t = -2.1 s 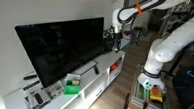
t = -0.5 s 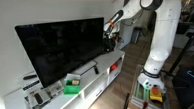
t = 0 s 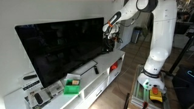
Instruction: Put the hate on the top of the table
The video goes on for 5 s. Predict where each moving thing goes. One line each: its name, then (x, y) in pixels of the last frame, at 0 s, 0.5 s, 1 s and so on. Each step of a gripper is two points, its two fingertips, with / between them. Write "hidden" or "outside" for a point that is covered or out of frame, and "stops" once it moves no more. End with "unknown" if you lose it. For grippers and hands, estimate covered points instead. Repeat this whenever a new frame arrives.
gripper: (113, 51)/(109, 52) (114, 53)/(110, 54) (120, 58)/(116, 59) (120, 58)/(116, 60) (122, 60)/(118, 62) (122, 63)/(119, 65) (122, 64)/(118, 66) (122, 66)/(119, 68) (122, 66)/(118, 67) (121, 65)/(117, 66) (120, 65)/(116, 65)

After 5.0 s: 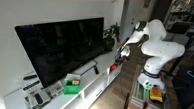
red hat: (113, 66) (113, 66) (113, 66) (113, 66) (116, 66) (120, 65) (124, 64) (125, 61) (125, 58) (120, 56) (117, 55)
gripper: (120, 65)/(116, 65) (119, 65)/(115, 65) (117, 66)/(116, 66) (117, 66)/(116, 66) (120, 66)/(119, 66) (123, 64)/(123, 64) (127, 63)/(127, 63) (130, 60)/(130, 60) (129, 56)/(128, 56) (123, 53)/(123, 54) (119, 52)/(119, 53)

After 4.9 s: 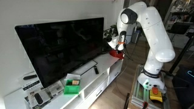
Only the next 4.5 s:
red hat: (117, 54) (116, 56) (115, 57) stops
gripper: (120, 52)/(120, 52) (118, 53)/(118, 54) (117, 53)/(117, 55) (117, 52)/(116, 57) (121, 53)/(120, 57) (123, 50)/(121, 54) (123, 52)/(120, 55) (123, 52)/(118, 53) (124, 50)/(119, 51) (124, 49)/(120, 50)

